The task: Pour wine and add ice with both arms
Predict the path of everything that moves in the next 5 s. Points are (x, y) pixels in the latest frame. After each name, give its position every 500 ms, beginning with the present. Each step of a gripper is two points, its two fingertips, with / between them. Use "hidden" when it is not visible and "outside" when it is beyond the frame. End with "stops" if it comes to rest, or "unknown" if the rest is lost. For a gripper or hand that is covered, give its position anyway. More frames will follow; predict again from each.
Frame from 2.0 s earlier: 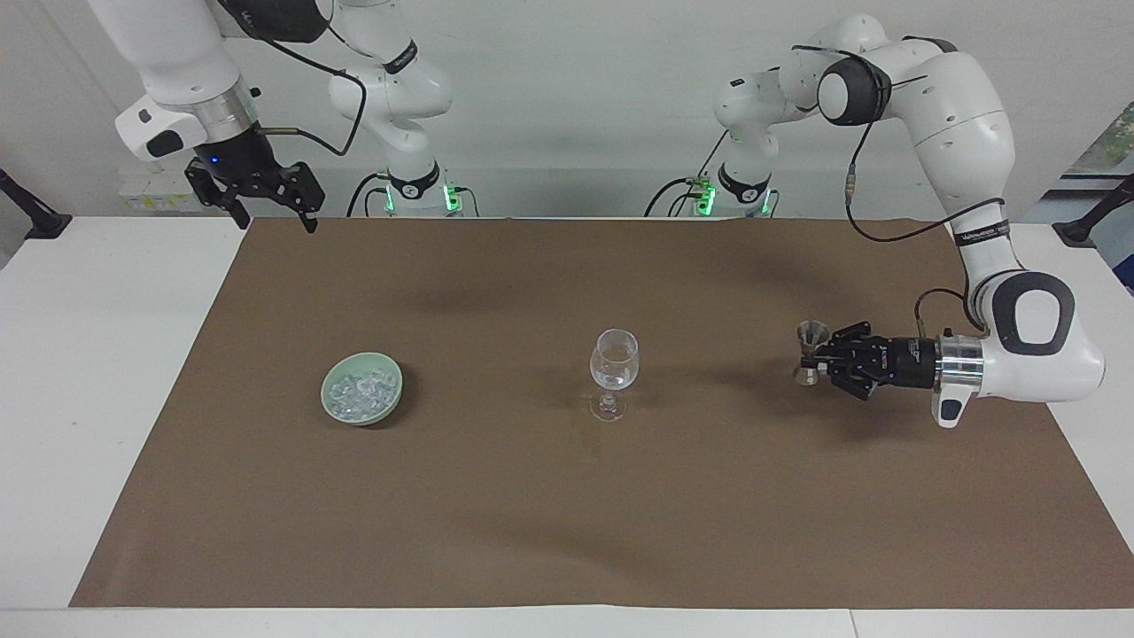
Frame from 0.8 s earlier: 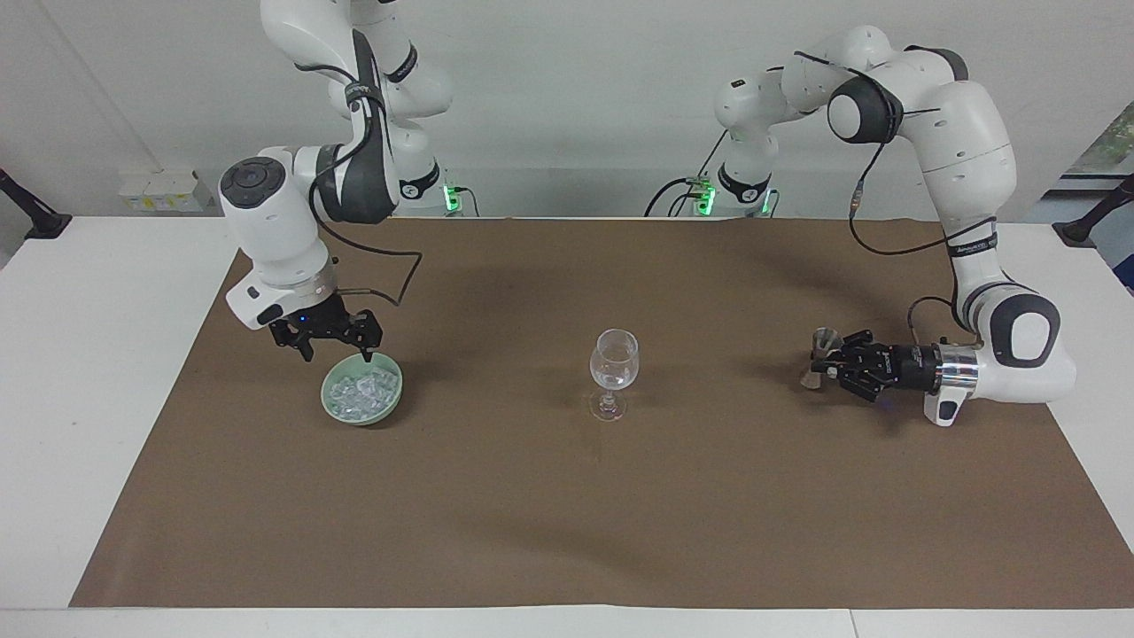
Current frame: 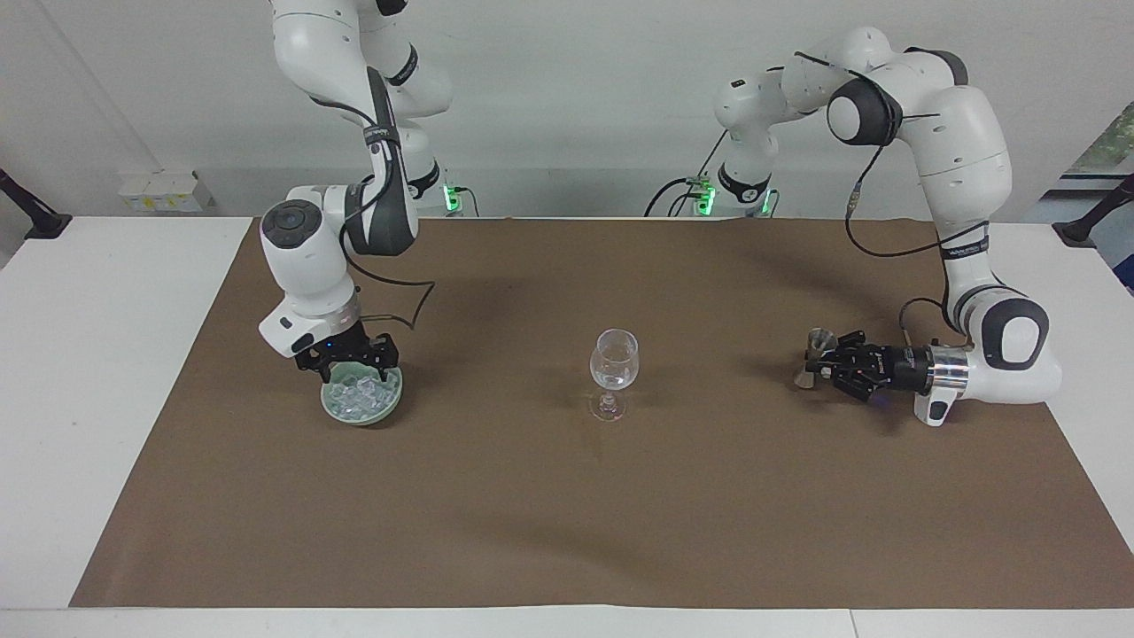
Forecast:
clear ice cube: (365, 386) (365, 386) (365, 386) (365, 386) (365, 386) (359, 382) (350, 355) (335, 315) (378, 301) (448, 283) (520, 283)
robot's left gripper: (807, 367)/(806, 358) (803, 367)/(802, 357) (802, 367)/(802, 358) (803, 372)/(802, 363) (802, 373)/(801, 364) (803, 376)/(801, 363) (813, 390)/(808, 353) (834, 389)/(827, 351) (871, 371)/(867, 335) (894, 350)/(897, 323) (922, 320)/(933, 303)
robot's right gripper: (330, 379)/(383, 378) (343, 387)/(393, 384) (345, 387)/(391, 385) (356, 389)/(381, 388) (361, 390)/(373, 389) (355, 385)/(368, 385) (346, 357)/(359, 357) (331, 314)/(345, 315) (367, 304)/(381, 305) (449, 285)/(463, 285) (519, 278)/(534, 277)

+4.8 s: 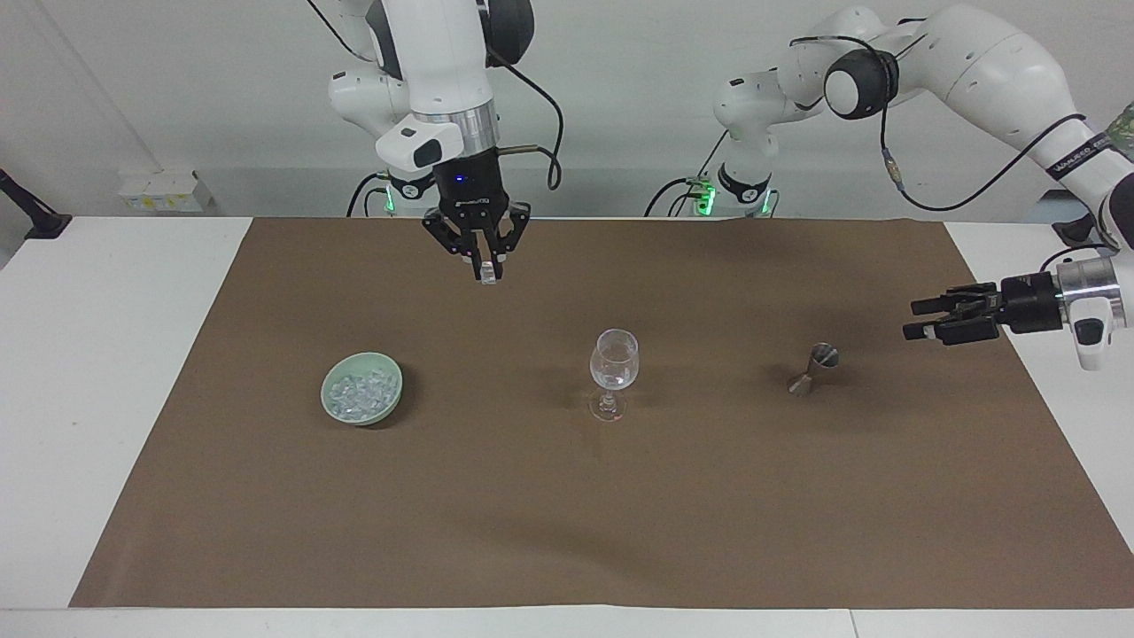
clear ice cube: (487, 273) (558, 294) (600, 310) (615, 323) (617, 332) (618, 338) (618, 340) (615, 349) (615, 374) stops
robot's left gripper: (905, 332)/(913, 310) (935, 298)/(954, 287) (924, 258)/(962, 253) (898, 223)/(957, 219) (885, 231)/(947, 227) (874, 221)/(938, 220) stops
robot's right gripper: (482, 277)/(496, 276) (564, 296)/(579, 295) (594, 313)/(609, 313) (611, 325)/(625, 325) (614, 344)/(628, 345) (614, 345)/(628, 346) (613, 346)/(627, 347) (605, 346)/(632, 347) (604, 346)/(633, 347) (583, 333)/(627, 335) (493, 313)/(552, 324)

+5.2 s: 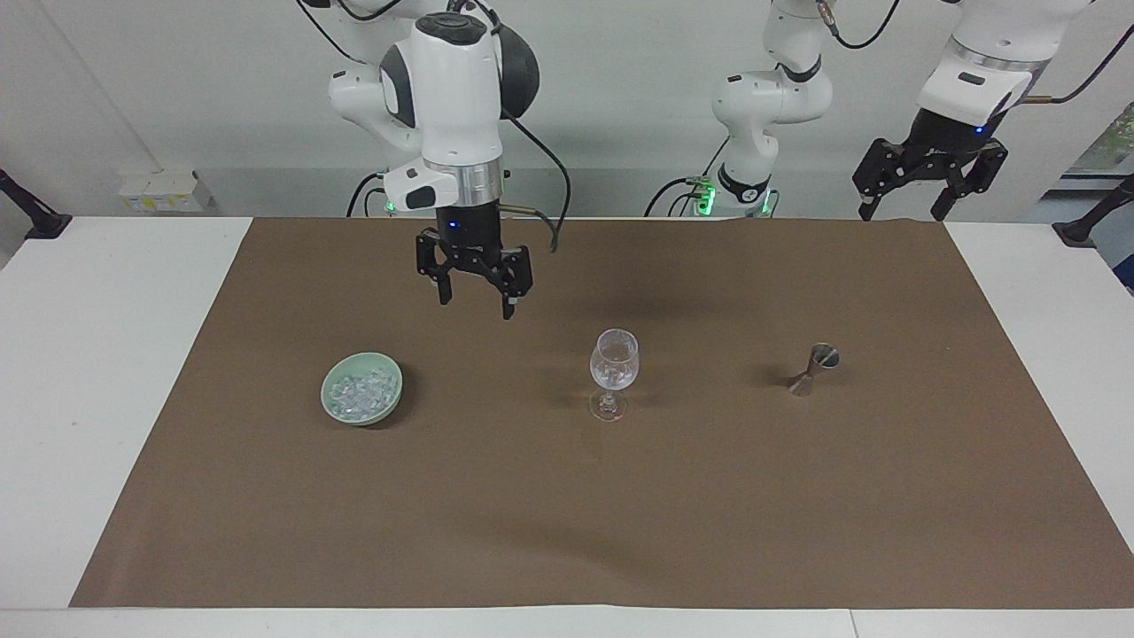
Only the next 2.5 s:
robot's left gripper: (868, 215)/(935, 214) (867, 218)/(934, 217) (857, 220)/(923, 220) (831, 215)/(896, 215) (847, 196)/(913, 195) (857, 195)/(920, 195)
robot's right gripper: (450, 302)/(508, 316) (370, 259)/(428, 273) (335, 247)/(392, 262) (333, 247)/(390, 260) (306, 240)/(365, 252) (269, 230)/(329, 242)

